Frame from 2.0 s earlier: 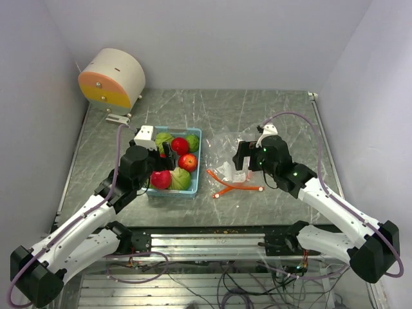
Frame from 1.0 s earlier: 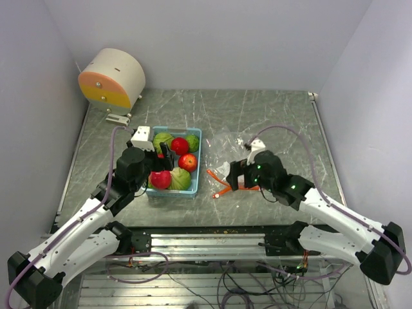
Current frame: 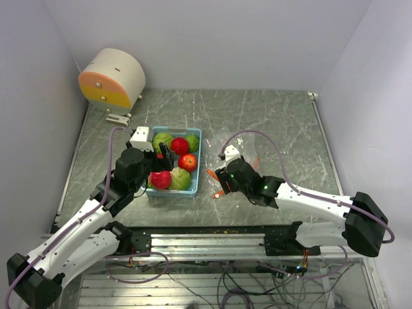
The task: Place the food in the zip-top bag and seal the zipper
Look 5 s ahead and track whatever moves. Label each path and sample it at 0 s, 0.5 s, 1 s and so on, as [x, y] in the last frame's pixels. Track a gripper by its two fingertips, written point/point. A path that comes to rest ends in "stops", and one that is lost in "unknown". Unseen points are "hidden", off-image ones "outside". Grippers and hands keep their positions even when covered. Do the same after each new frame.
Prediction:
clear zip-top bag with orange zipper: [229, 164] [231, 158] [233, 144] [225, 141] [220, 142] [221, 142] [207, 134] [182, 136] [154, 130] [135, 134] [128, 135]
robot's left gripper: [152, 149]/[173, 151] [151, 150]/[173, 152] [169, 150]/[187, 156] [194, 150]/[204, 158] [201, 151]/[209, 159] [212, 156]/[212, 156] [183, 143]/[183, 143] [163, 149]/[163, 149] [126, 141]/[126, 141] [124, 151]/[125, 151] [123, 152]/[123, 152]
robot's right gripper: [222, 180]/[234, 172] [228, 173]/[228, 173] [228, 145]/[228, 145] [220, 142]/[220, 142] [216, 140]/[216, 140] [215, 139]/[215, 139] [240, 138]/[240, 138] [214, 143]/[225, 137] [200, 155]/[211, 148] [179, 166]/[191, 157] [161, 176]/[175, 163]

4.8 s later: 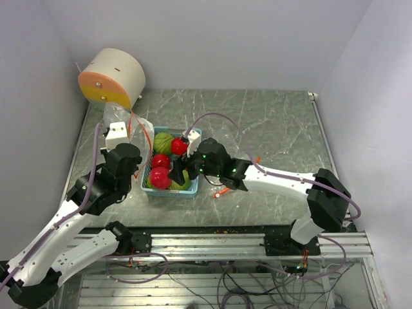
clear zip-top bag with orange zipper: [129, 135] [128, 135] [127, 135] [127, 135] [129, 136] [147, 140] [162, 145] [157, 152] [162, 159] stops
pinkish-red apple: [160, 178] [160, 178] [161, 178] [163, 178] [168, 174] [171, 164] [167, 155] [171, 152] [176, 149] [178, 160] [176, 165]
robot's left gripper: [123, 152]/[124, 152] [122, 152]/[122, 152] [121, 153]/[121, 153] [121, 153]/[122, 153] [123, 153]/[124, 153] [138, 154]/[139, 154] [157, 157]/[157, 157] [157, 157]/[158, 157] [170, 159]/[170, 159] [170, 163]/[171, 163] [170, 162]/[170, 162]
robot's right gripper: [167, 175]/[179, 164] [152, 176]/[169, 164] [152, 176]/[172, 169] [154, 178]/[170, 173] [159, 176]/[174, 168] [164, 170]/[173, 154] [156, 162]/[166, 146] [164, 154]/[179, 145] [164, 147]/[182, 139] [172, 163]/[189, 154] [170, 164]/[190, 153]

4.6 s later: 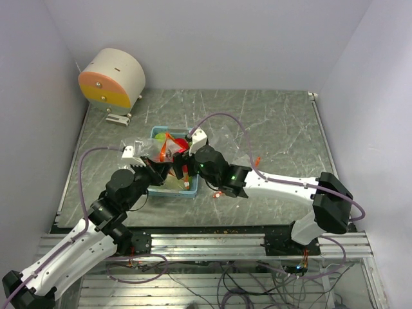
clear zip-top bag with orange zipper: [159, 161] [161, 160] [162, 159] [162, 158] [159, 157] [142, 151] [108, 142] [140, 158] stops
pinkish-red apple: [178, 165] [176, 165] [173, 166] [169, 167] [163, 166] [141, 164] [104, 168] [128, 180] [124, 180] stops
deep red round fruit: [180, 146] [180, 146] [180, 146] [180, 146] [180, 146] [180, 146] [180, 146] [180, 146] [180, 146] [186, 142] [158, 152]
robot's left gripper: [170, 162]/[171, 162] [170, 163]/[170, 163] [169, 162]/[169, 162] [168, 159]/[168, 159] [152, 158]/[152, 158] [126, 148]/[126, 148] [108, 146]/[108, 146] [137, 161]/[138, 161] stops
robot's right gripper: [172, 163]/[189, 154] [171, 163]/[191, 152] [187, 154]/[204, 148] [184, 162]/[191, 158] [185, 141]/[185, 141] [182, 162]/[193, 151] [177, 156]/[193, 145] [169, 150]/[187, 141] [175, 151]/[187, 146] [181, 148]/[193, 140] [157, 160]/[160, 147]

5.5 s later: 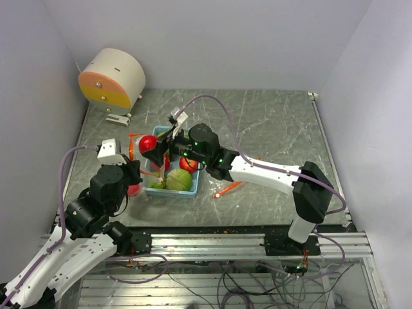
clear zip-top bag with orange zipper: [143, 166] [141, 165] [134, 164] [133, 164] [131, 164] [130, 164] [132, 164] [138, 164] [143, 164] [144, 167] [131, 168]
pinkish-red apple: [131, 186] [130, 186] [127, 187] [126, 187] [126, 187] [126, 187] [126, 187] [131, 186] [133, 184] [131, 189] [121, 195]
deep red round fruit: [149, 146] [145, 167] [139, 171] [137, 171] [137, 171] [136, 171] [138, 171] [144, 170] [149, 169] [146, 176] [132, 177]
red-orange apple: [189, 164] [189, 164] [189, 164] [189, 164] [187, 164] [187, 163] [188, 151] [159, 148] [146, 146] [153, 159] [138, 159]
robot's left gripper: [138, 160]/[138, 160] [136, 160]/[137, 160] [127, 159]/[128, 159] [125, 159]/[125, 159] [124, 159]/[124, 159] [123, 159]/[123, 159] [125, 159]/[125, 159] [132, 158]/[133, 158] [139, 159]/[140, 159] [141, 159]/[141, 159] [124, 159]/[124, 159]
robot's right gripper: [143, 153]/[156, 140] [154, 158]/[170, 143] [168, 146]/[188, 137] [178, 159]/[197, 151] [176, 162]/[193, 154] [177, 162]/[192, 156] [178, 149]/[194, 141] [149, 154]/[156, 141] [136, 148]/[149, 138] [141, 155]/[160, 142] [163, 148]/[184, 136]

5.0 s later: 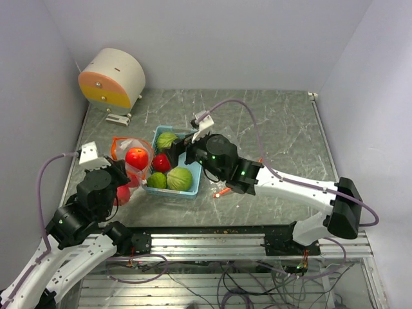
clear zip-top bag with orange zipper: [130, 168] [118, 171] [115, 171] [121, 169] [132, 165] [147, 163] [158, 163] [160, 167] [162, 169] [163, 170] [166, 172]
pinkish-red apple: [120, 195] [111, 199] [109, 199] [114, 197] [122, 192] [135, 186] [145, 182] [146, 186] [149, 188] [150, 191] [153, 193]
deep red round fruit: [131, 177] [121, 180] [118, 180] [124, 178] [133, 174] [149, 171] [161, 171] [162, 175] [162, 177] [162, 179] [165, 178]
red-orange apple: [136, 158] [124, 160] [121, 160] [127, 159] [139, 156] [156, 153] [166, 150] [169, 151] [172, 155] [172, 158] [172, 159]
red pomegranate: [162, 163] [162, 163] [162, 163] [166, 157] [172, 146] [174, 145] [175, 145] [179, 153] [181, 159] [205, 174] [244, 197]
robot's left gripper: [122, 159]/[122, 159] [108, 161]/[108, 161] [106, 162]/[106, 162] [104, 163]/[105, 163] [118, 157]/[119, 156] [149, 150]/[149, 150] [160, 149]/[160, 149] [165, 150]/[166, 150] [172, 150]/[172, 150] [182, 150]/[182, 150] [181, 159]/[181, 159]
robot's right gripper: [163, 147]/[184, 136] [157, 157]/[177, 149] [155, 169]/[172, 162] [159, 168]/[174, 161] [166, 149]/[180, 139] [162, 159]/[170, 143] [166, 153]/[179, 140] [167, 159]/[180, 148] [159, 175]/[172, 156] [177, 161]/[197, 146] [202, 152]/[223, 146]

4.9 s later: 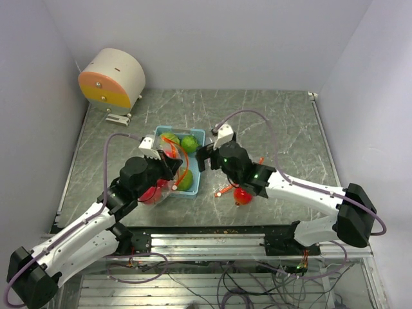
clear zip-top bag with orange zipper: [164, 173] [185, 164] [200, 167] [196, 165] [196, 165] [205, 154] [231, 146] [226, 152] [225, 149] [228, 147] [228, 147]
pinkish-red apple: [151, 194] [173, 184] [187, 183] [185, 183] [186, 183] [196, 173] [238, 157] [227, 172] [228, 170] [232, 167] [232, 166]
deep red round fruit: [162, 179] [189, 173] [208, 177] [205, 173] [206, 175] [215, 165] [241, 150] [218, 159] [218, 156] [221, 154] [221, 153]
red-orange apple: [169, 160] [196, 153] [211, 158] [202, 155] [204, 156] [208, 147] [229, 141] [223, 153] [223, 150] [224, 147] [225, 146]
red pomegranate: [243, 195] [254, 216] [259, 225] stops
robot's left gripper: [181, 160]/[181, 160] [185, 146]/[185, 147] [192, 168]/[192, 168] [192, 164]/[192, 165] [192, 166]/[192, 166] [196, 152]/[196, 153] [195, 141]/[205, 145] [192, 166]/[201, 172] [197, 167]/[204, 169] [209, 169]/[214, 165] [215, 171]/[221, 166]
robot's right gripper: [196, 154]/[218, 146] [222, 169]/[245, 169] [220, 168]/[242, 170] [210, 152]/[229, 153] [205, 148]/[219, 148] [218, 133]/[218, 133] [229, 129]/[229, 129] [231, 131]/[231, 131] [232, 127]/[232, 127] [233, 126]/[233, 126] [235, 126]/[235, 126]

